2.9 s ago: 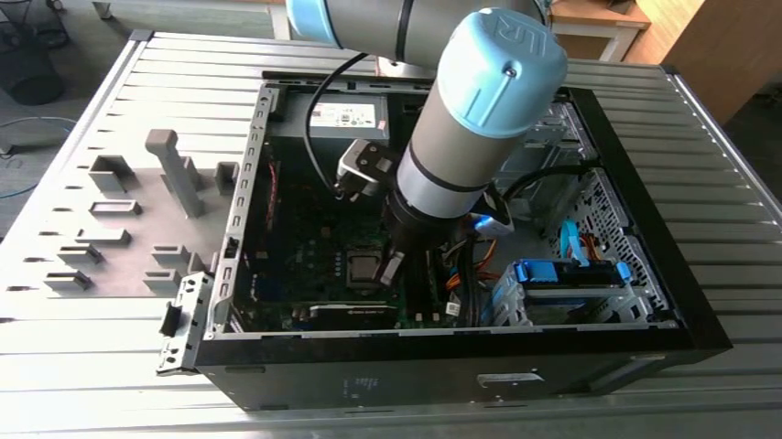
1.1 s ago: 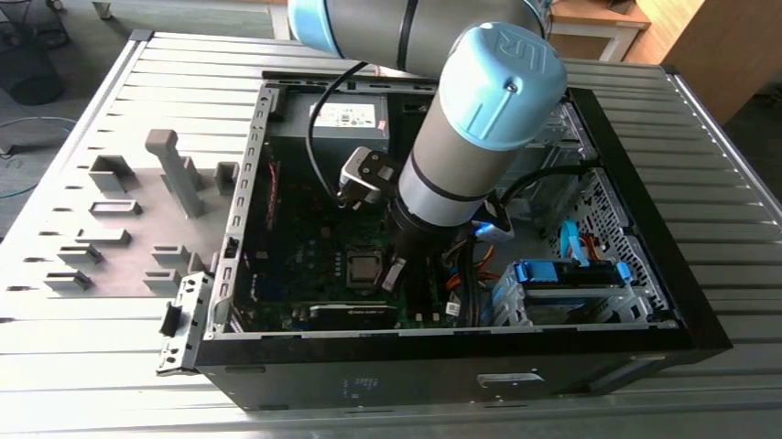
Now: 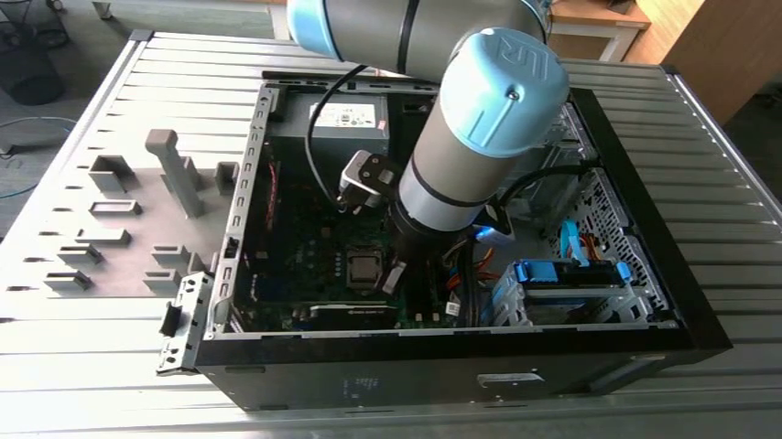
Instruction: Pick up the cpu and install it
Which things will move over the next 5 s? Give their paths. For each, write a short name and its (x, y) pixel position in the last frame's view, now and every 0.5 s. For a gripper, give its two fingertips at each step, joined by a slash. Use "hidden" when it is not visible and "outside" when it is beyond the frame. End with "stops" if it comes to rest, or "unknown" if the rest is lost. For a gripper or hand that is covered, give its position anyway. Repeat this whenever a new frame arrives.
gripper: (395, 282)/(395, 283) (395, 281)/(395, 282) (395, 280)/(395, 280) (395, 277)/(395, 278) (395, 275)/(395, 275) (396, 268)/(396, 268) (397, 259)/(397, 259) (398, 256)/(397, 257) (398, 256)/(397, 257) (388, 256)/(388, 257) (380, 256)/(380, 257)

